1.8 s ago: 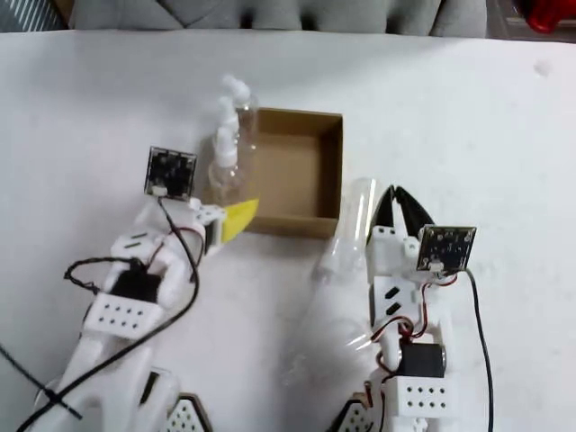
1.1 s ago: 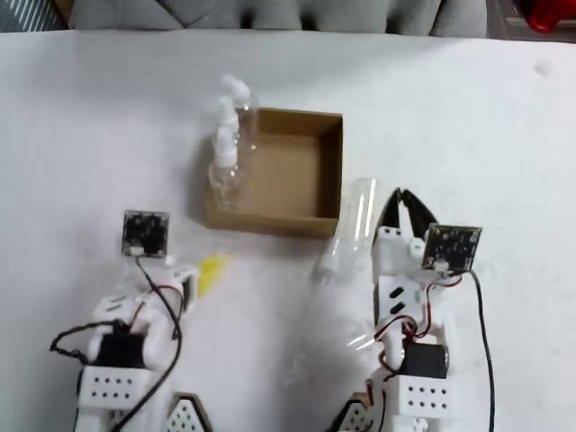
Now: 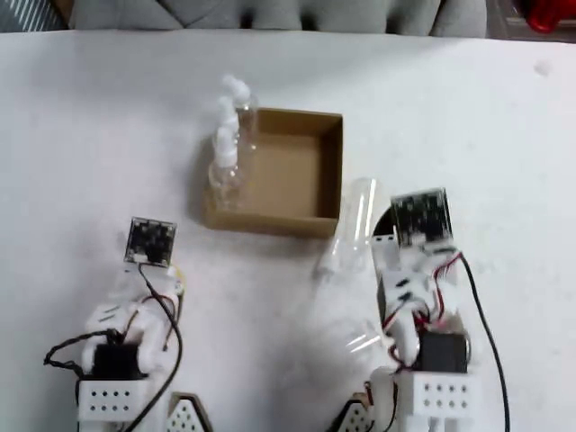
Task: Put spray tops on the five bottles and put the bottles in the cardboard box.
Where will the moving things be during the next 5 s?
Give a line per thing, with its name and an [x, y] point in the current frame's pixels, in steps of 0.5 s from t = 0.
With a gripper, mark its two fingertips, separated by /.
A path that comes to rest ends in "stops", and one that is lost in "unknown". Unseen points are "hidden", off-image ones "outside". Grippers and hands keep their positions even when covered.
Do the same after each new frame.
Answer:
clear plastic bottle: [356, 223] [356, 223] [356, 223] [357, 224] [383, 212] [434, 206] [442, 238] [422, 258] stops
right gripper: [396, 203]/[404, 203] [375, 206]/[390, 204] [354, 209]/[376, 206] [347, 220]/[377, 220] [371, 214]/[402, 215] [422, 217]/[449, 206] [440, 254]/[449, 221] [445, 261]/[447, 229] [469, 241]/[484, 226] [481, 229]/[503, 244] [457, 232]/[474, 256]

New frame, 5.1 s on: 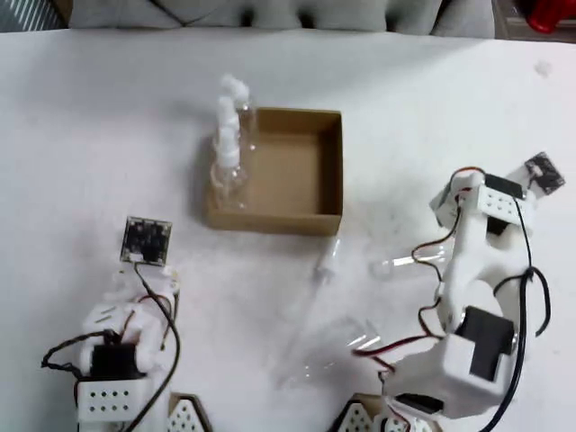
clear plastic bottle: [423, 260] [420, 260] [437, 248] [461, 240] [474, 243] [482, 246] [489, 249] [481, 263] [477, 259] [479, 257] [484, 260]
left gripper: [166, 266]/[171, 267] [166, 266]/[171, 267] [166, 266]/[171, 267] [166, 266]/[171, 267] [166, 266]/[171, 267] [166, 266]/[171, 267] [166, 266]/[171, 267] [166, 266]/[171, 267] [166, 266]/[171, 267] [166, 266]/[171, 267] [192, 264]/[197, 267]
right gripper: [451, 233]/[468, 257] [440, 234]/[458, 261] [439, 224]/[464, 242] [448, 235]/[475, 228] [456, 250]/[482, 228] [463, 251]/[489, 230] [470, 253]/[496, 233] [462, 260]/[488, 240] [458, 262]/[484, 241] [459, 262]/[485, 240] [464, 264]/[490, 243]

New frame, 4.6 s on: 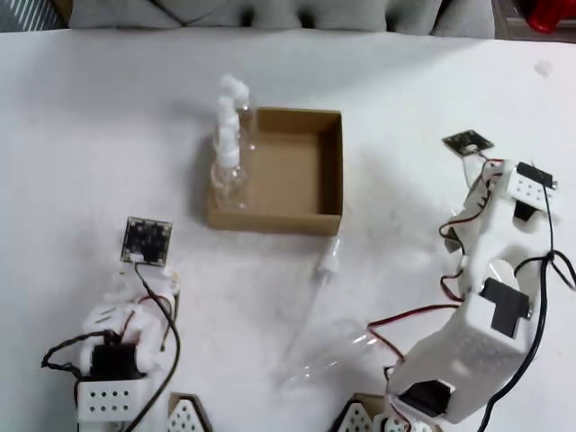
clear plastic bottle: [480, 257] [485, 261] [491, 265] [495, 268] [496, 268] [495, 268] [493, 268] [491, 267] [491, 269] [445, 219] [362, 168]
white spray top with tube: [320, 281] [320, 281] [320, 281] [320, 281] [320, 281] [320, 281] [324, 273] [328, 265] [321, 262] [251, 212] [156, 163]
left gripper: [166, 266]/[171, 267] [198, 264]/[204, 267] [231, 263]/[237, 267] [273, 261]/[278, 266] [317, 257]/[332, 271] [319, 251]/[343, 265] [321, 252]/[341, 263] [324, 253]/[340, 261] [323, 248]/[339, 256] [243, 199]/[271, 203] [142, 146]/[177, 144]
right gripper: [460, 262]/[486, 240] [465, 265]/[491, 244] [470, 268]/[497, 247] [473, 271]/[501, 249] [474, 271]/[502, 249] [473, 271]/[501, 249] [471, 270]/[499, 249] [469, 269]/[497, 248] [468, 263]/[499, 247] [427, 211]/[466, 208] [339, 161]/[388, 154]

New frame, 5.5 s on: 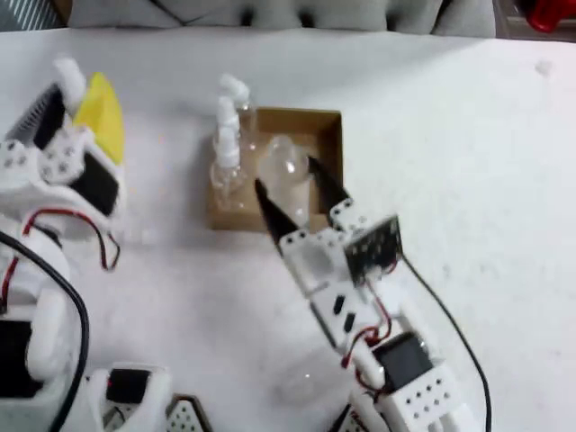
clear plastic bottle: [285, 178] [245, 219] [243, 229] [238, 239] [233, 247] [234, 247] [234, 247] [234, 247] [236, 248] [234, 250] [238, 247]
white spray top with tube: [79, 97] [32, 41] [77, 106] [110, 114] [140, 121] [154, 126] [165, 130] [177, 133] [203, 177] [200, 199] [210, 201]
left gripper: [58, 83]/[98, 73] [0, 0]/[45, 0] [34, 79]/[78, 58] [73, 89]/[118, 71] [108, 96]/[152, 82] [125, 97]/[167, 88] [141, 103]/[179, 95] [156, 109]/[192, 102] [182, 160]/[218, 155] [181, 185]/[216, 180] [181, 193]/[220, 190]
right gripper: [256, 179]/[309, 156] [218, 229]/[264, 193] [218, 240]/[260, 205] [211, 252]/[252, 216] [206, 262]/[245, 225] [207, 261]/[246, 224] [207, 261]/[246, 225] [207, 262]/[246, 225] [208, 264]/[245, 225] [206, 266]/[243, 227] [211, 261]/[249, 222]

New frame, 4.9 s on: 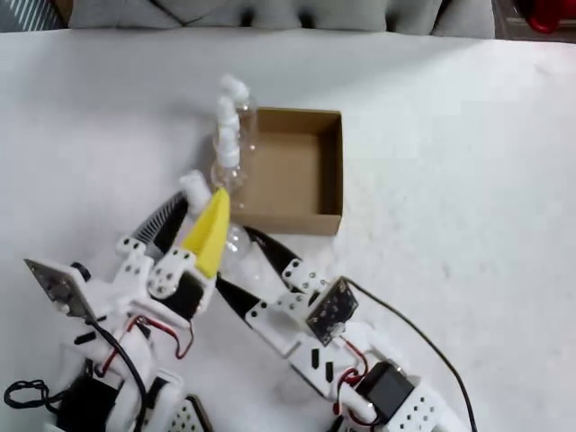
clear plastic bottle: [234, 249] [254, 235] [274, 221] [282, 197] [281, 190] [269, 205] [282, 200] [316, 163] [322, 130] [319, 114] [318, 113]
white spray top with tube: [203, 203] [234, 193] [265, 182] [283, 149] [286, 137] [284, 169] [315, 189] [338, 151] [334, 106] [329, 81] [327, 79]
left gripper: [184, 191]/[223, 187] [173, 202]/[205, 202] [162, 213]/[186, 216] [226, 230]/[238, 233] [267, 240]/[273, 244] [275, 238]/[281, 242] [260, 230]/[267, 233] [202, 230]/[209, 233] [162, 245]/[168, 247] [150, 247]/[156, 249] [147, 247]/[153, 249]
right gripper: [207, 266]/[244, 226] [226, 241]/[268, 208] [245, 216]/[292, 191] [257, 186]/[306, 171] [257, 177]/[306, 166] [248, 201]/[296, 186] [267, 202]/[320, 188] [297, 161]/[351, 153] [298, 127]/[347, 121] [298, 109]/[343, 104] [299, 106]/[341, 102]

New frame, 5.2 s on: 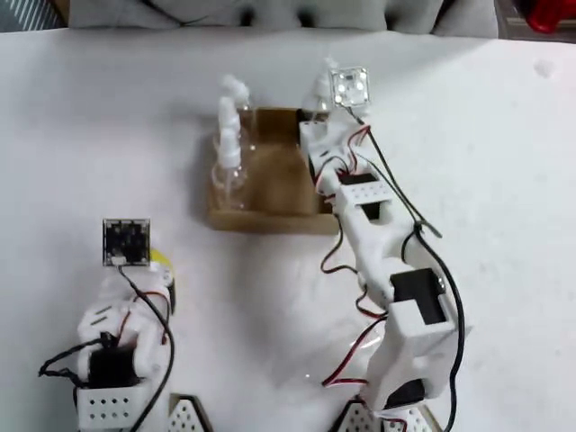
clear plastic bottle: [318, 114] [318, 116] [320, 121] [321, 122] [319, 123] stops
right gripper: [299, 109]/[340, 104] [300, 110]/[340, 104] [302, 112]/[341, 107] [302, 111]/[343, 107] [301, 112]/[342, 108] [300, 117]/[344, 111] [299, 124]/[350, 115] [298, 124]/[354, 117] [298, 127]/[356, 120] [301, 124]/[364, 114] [329, 191]/[390, 169]

